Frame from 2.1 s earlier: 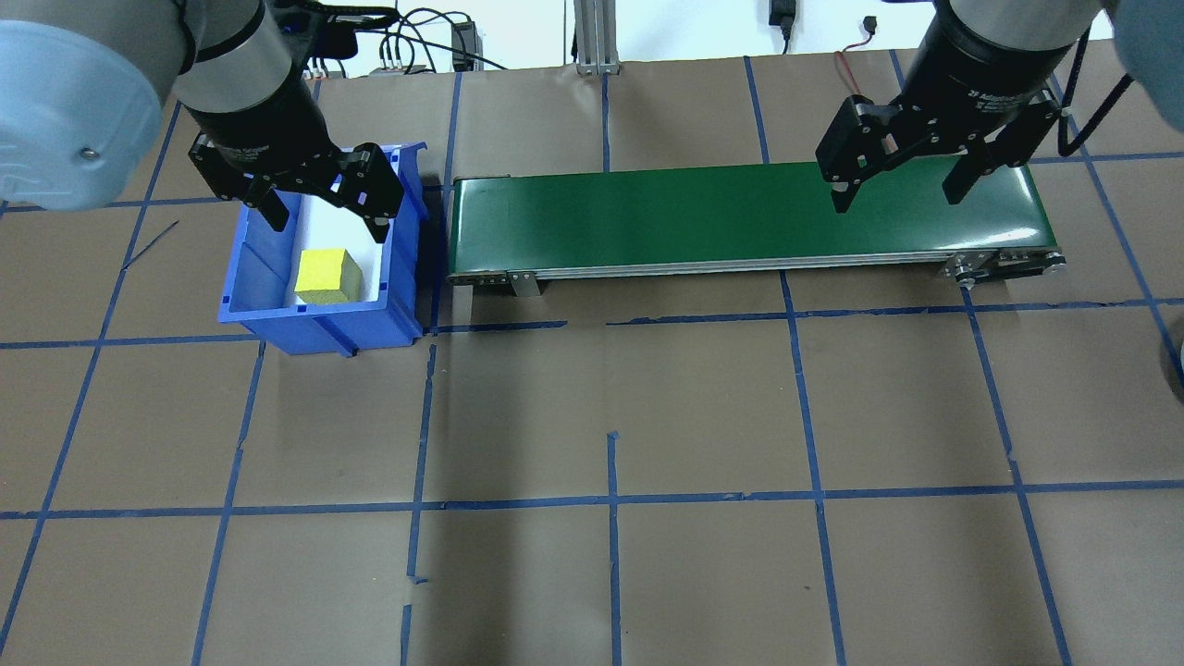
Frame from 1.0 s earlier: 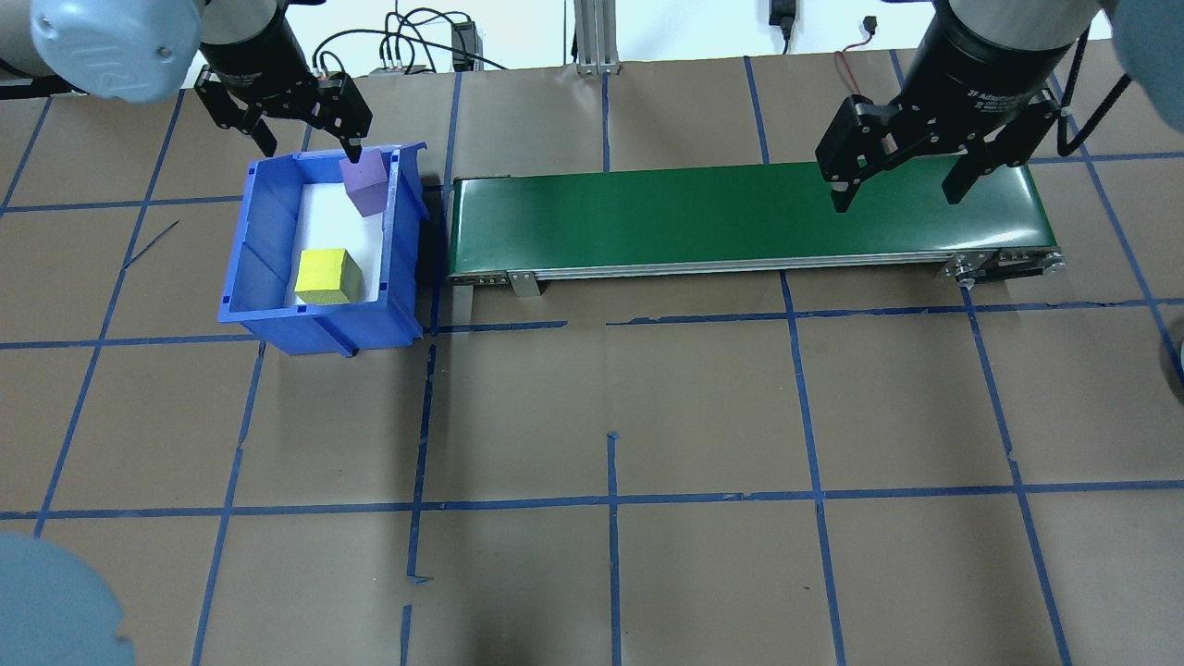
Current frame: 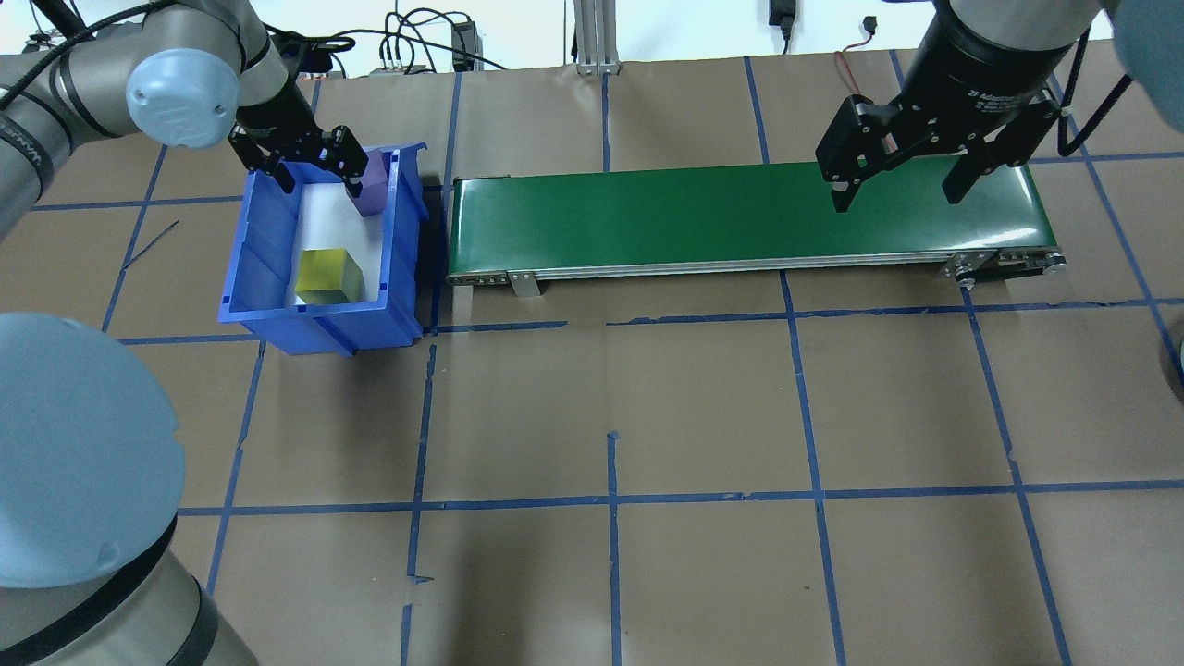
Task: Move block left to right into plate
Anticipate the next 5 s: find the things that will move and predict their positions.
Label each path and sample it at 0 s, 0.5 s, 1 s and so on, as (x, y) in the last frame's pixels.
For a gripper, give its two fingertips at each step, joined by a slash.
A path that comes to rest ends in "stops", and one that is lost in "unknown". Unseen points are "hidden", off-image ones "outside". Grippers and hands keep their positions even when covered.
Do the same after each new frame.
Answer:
yellow block: (327, 278) (327, 278) (327, 278) (327, 278) (327, 277) (329, 228) (354, 157) (453, 169) (488, 187) (512, 195) (538, 194)
robot's left gripper: (296, 190)/(355, 194) (300, 235)/(355, 240) (301, 249)/(356, 251) (303, 273)/(350, 275) (312, 279)/(346, 281) (287, 219)/(324, 220) (340, 148)/(378, 148) (454, 173)/(490, 175) (460, 190)/(525, 196) (459, 167)/(527, 171) (397, 139)/(468, 144)

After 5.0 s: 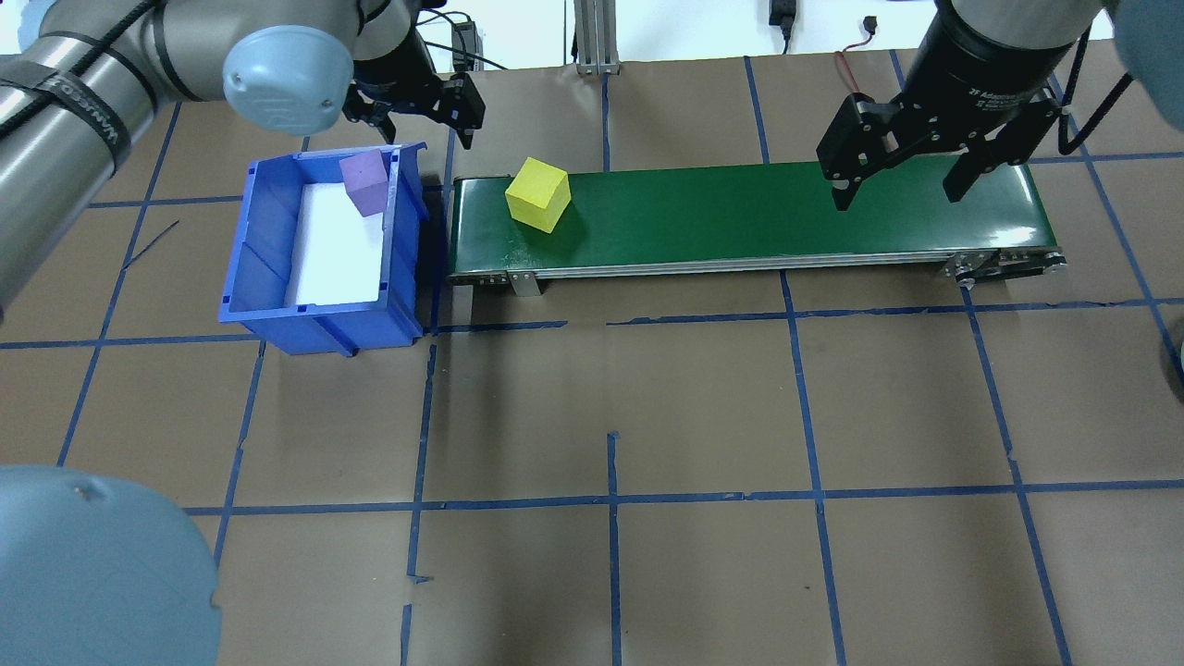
yellow block: (538, 194) (563, 194) (588, 192) (614, 192) (638, 191) (649, 191) (686, 189) (714, 187) (739, 187) (763, 185) (785, 185)
purple block: (366, 181) (366, 181) (366, 181) (366, 181) (366, 181) (366, 178) (328, 153) (329, 150) (464, 178) (522, 198) (534, 196)
robot's left gripper: (397, 139)/(468, 144) (308, 137)/(365, 153) (307, 130)/(349, 166) (325, 148)/(358, 189) (356, 163)/(377, 189) (362, 164)/(374, 179) (320, 140)/(337, 155) (313, 131)/(337, 143) (445, 166)/(471, 170) (488, 184)/(554, 188) (483, 167)/(554, 165)
robot's right gripper: (840, 202)/(945, 195) (843, 201)/(946, 194) (846, 200)/(949, 193) (846, 200)/(950, 193) (846, 200)/(950, 193) (846, 200)/(950, 193) (846, 200)/(950, 193) (846, 200)/(950, 193) (846, 199)/(950, 193) (910, 171)/(1011, 173) (963, 114)/(1050, 120)

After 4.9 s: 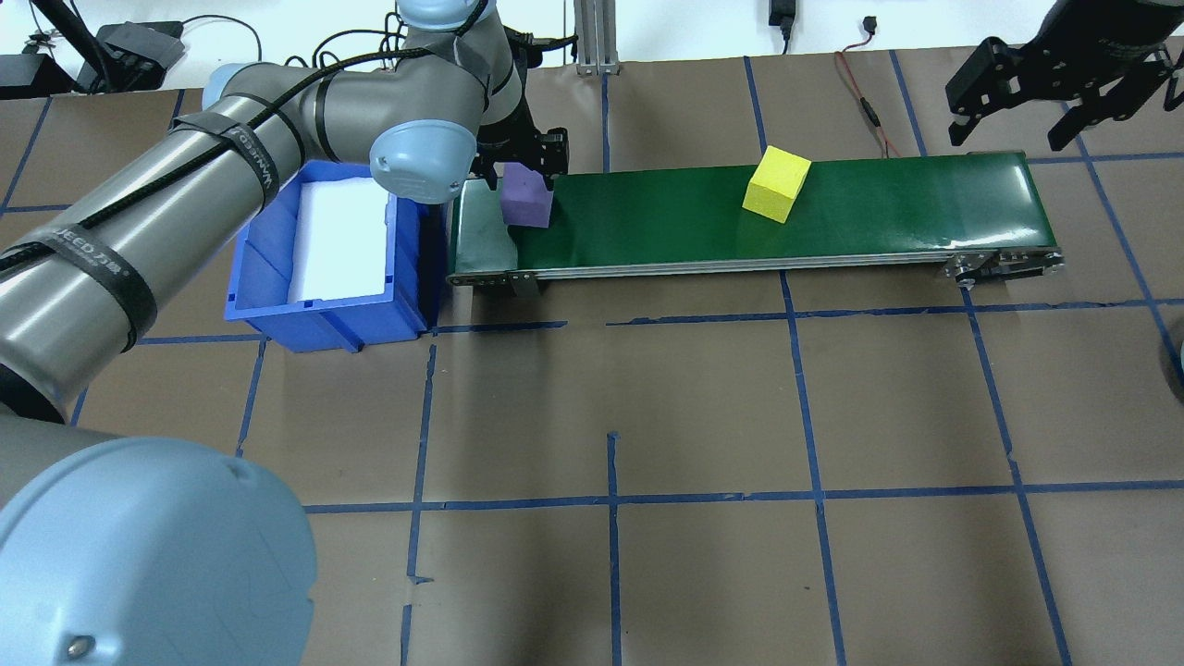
yellow block: (777, 185) (807, 183) (828, 182) (857, 179) (880, 179) (911, 178) (948, 180) (1005, 183) hidden hidden hidden
purple block: (527, 196) (552, 194) (573, 194) (602, 192) (624, 192) (653, 190) (679, 189) (703, 188) (729, 187) (754, 186) (779, 185)
robot's left gripper: (489, 175)/(557, 174) (442, 140)/(526, 136) (368, 138)/(468, 131) (308, 197)/(408, 185) (288, 216)/(389, 210) (282, 222)/(383, 223) stops
robot's right gripper: (963, 124)/(1053, 130) (947, 117)/(1026, 123) (919, 120)/(989, 141) (903, 125)/(969, 154) (888, 133)/(949, 166) (885, 152)/(934, 177) (933, 174)/(945, 177) (1063, 196)/(1077, 197) outside outside outside

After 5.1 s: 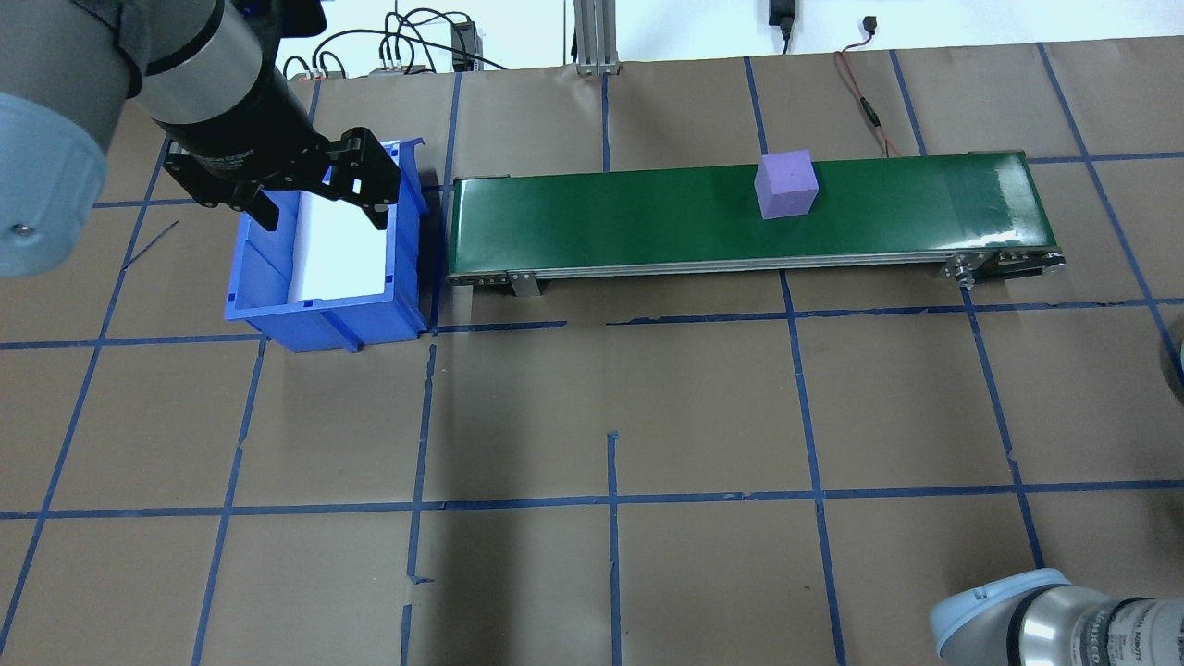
purple block: (786, 185) (809, 183) (836, 183) (861, 181) (884, 179) (910, 179) (937, 179) (961, 179) (1000, 182) (1089, 202) (1153, 228)
robot's right gripper: outside outside outside (1137, 203)/outside (1006, 158)/(1074, 170) (946, 157)/(1010, 168) (935, 160)/(995, 162) (934, 171)/(970, 172) (986, 183)/(999, 182) (1115, 217)/(1133, 216) outside

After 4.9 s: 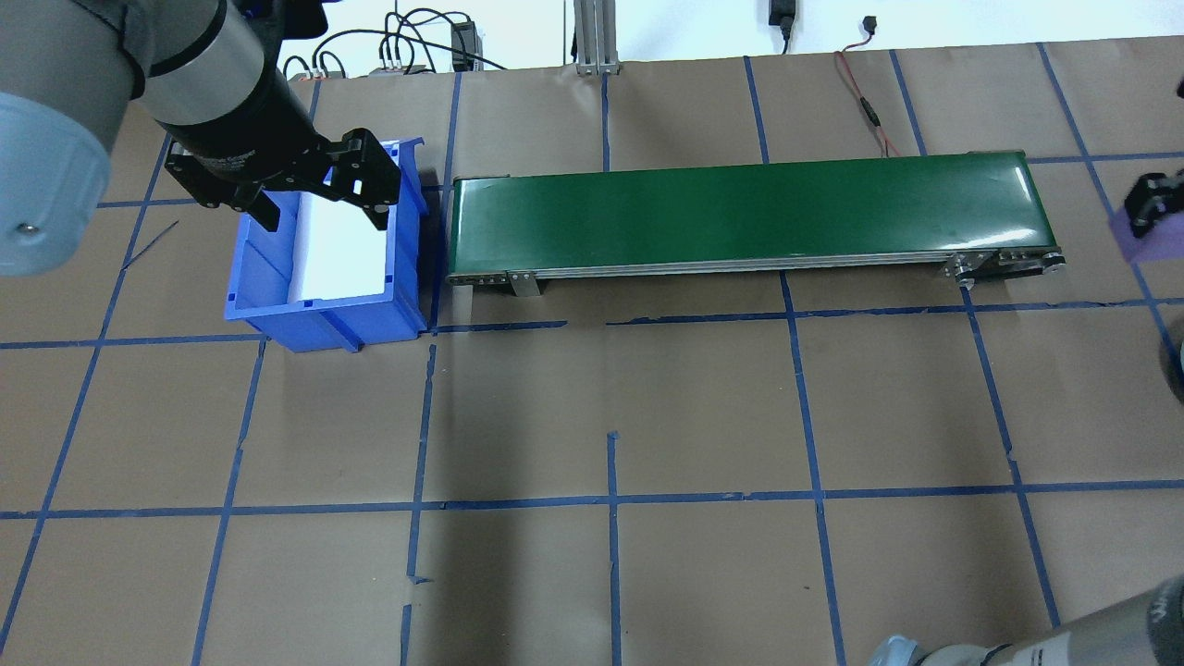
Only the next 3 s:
robot's right gripper: outside outside outside outside (1026, 178)/(1136, 177) (824, 197)/(931, 203) (815, 211)/(920, 214)

